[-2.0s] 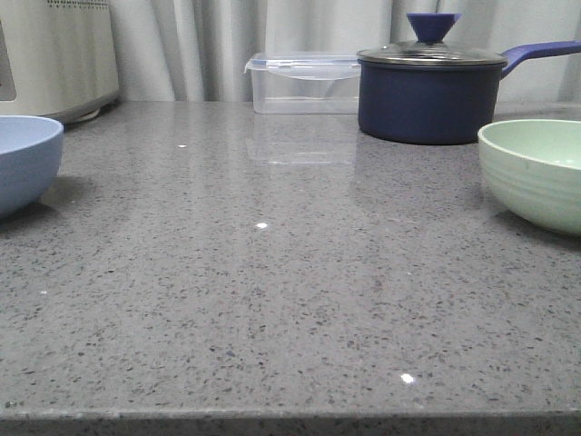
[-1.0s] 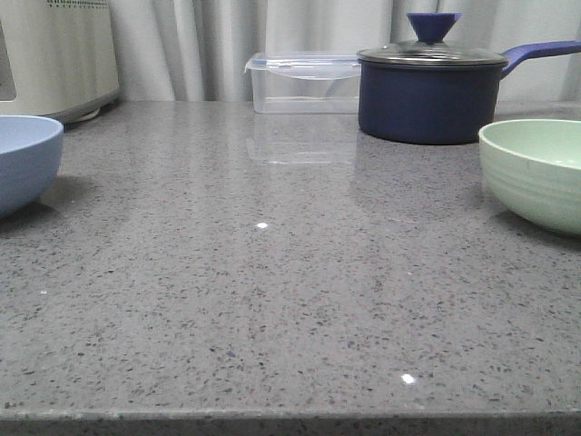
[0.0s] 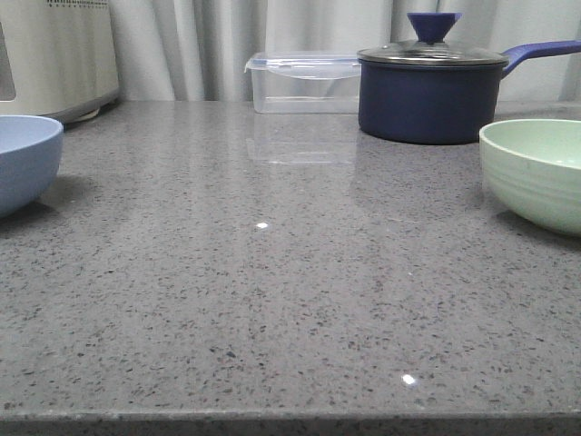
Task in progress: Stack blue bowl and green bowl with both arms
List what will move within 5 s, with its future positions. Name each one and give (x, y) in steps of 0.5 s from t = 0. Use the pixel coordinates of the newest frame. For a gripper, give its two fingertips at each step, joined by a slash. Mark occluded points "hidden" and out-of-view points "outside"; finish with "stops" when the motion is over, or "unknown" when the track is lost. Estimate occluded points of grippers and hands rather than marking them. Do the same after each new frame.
green bowl: (556, 174) (556, 174) (556, 174) (556, 174) (556, 174) (556, 174) (543, 169) (456, 128) (307, 149) (299, 156) (293, 161)
robot's right gripper: outside outside outside outside outside outside outside (542, 118)/(546, 118) (374, 136)/(377, 136) (353, 137)/(377, 140) (353, 124)/(375, 127)

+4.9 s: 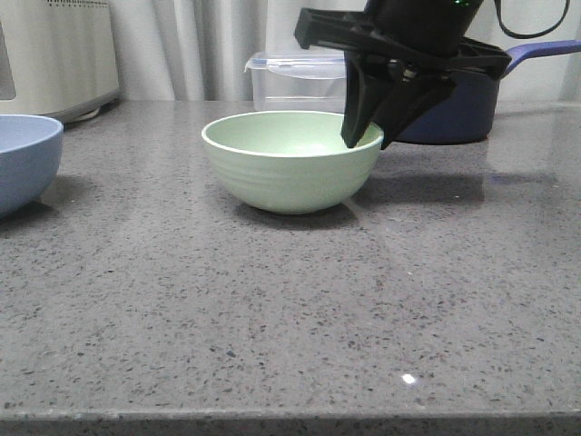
blue bowl: (13, 165) (13, 165) (13, 165) (13, 165) (13, 165) (13, 165) (13, 165) (16, 163) (35, 74) (192, 40) (255, 60)
robot's left gripper: outside outside outside outside outside outside outside outside outside outside (242, 6)/(245, 5)
robot's right gripper: (350, 133)/(377, 137) (398, 97)/(400, 97) (406, 169)/(406, 169) (387, 179)/(388, 179) (384, 175)/(384, 175) (383, 174)/(383, 174) (381, 171)/(381, 171) stops

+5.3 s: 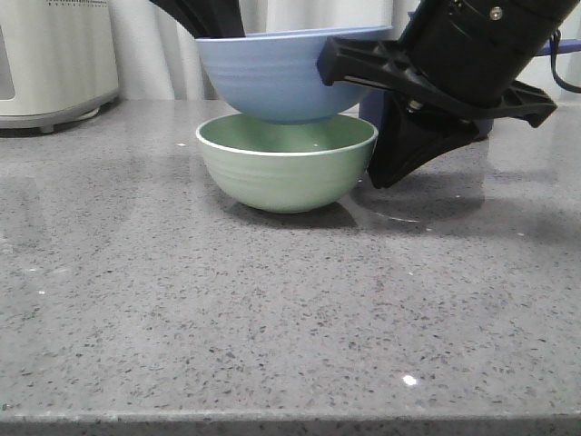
blue bowl: (293, 73) (280, 126) stops
robot's left gripper: (243, 10)/(247, 9) (219, 18)/(256, 4) outside outside outside outside outside outside outside outside outside
robot's right gripper: (380, 170)/(380, 170) (379, 169)/(379, 169) (430, 143)/(430, 143) outside outside outside outside stops

